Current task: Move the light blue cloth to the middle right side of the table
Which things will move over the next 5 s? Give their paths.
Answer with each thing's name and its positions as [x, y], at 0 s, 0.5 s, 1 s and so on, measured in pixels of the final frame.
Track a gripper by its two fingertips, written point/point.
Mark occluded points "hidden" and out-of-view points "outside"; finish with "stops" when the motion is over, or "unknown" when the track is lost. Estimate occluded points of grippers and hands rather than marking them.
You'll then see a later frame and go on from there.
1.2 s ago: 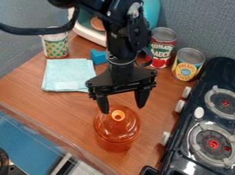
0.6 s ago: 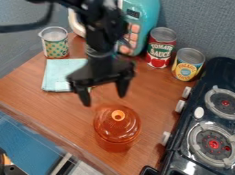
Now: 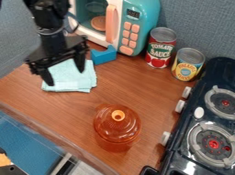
light blue cloth: [69, 75] [69, 75] [69, 75] [69, 75] [73, 76] [95, 85] [118, 94] [138, 102] [144, 104] stops
orange lidded pot: [117, 128] [117, 128] [117, 128] [117, 128] [117, 128] [119, 129] [121, 130] [123, 132] [124, 134] stops
black robot gripper: [51, 85]/[82, 72] [41, 85]/[67, 71] [41, 81]/[64, 66] [39, 82]/[56, 67] [45, 86]/[59, 71] [67, 94]/[81, 79] [89, 102]/[102, 87] [110, 108]/[122, 93] [119, 108]/[132, 92] [115, 98]/[130, 81] [110, 87]/[128, 69]

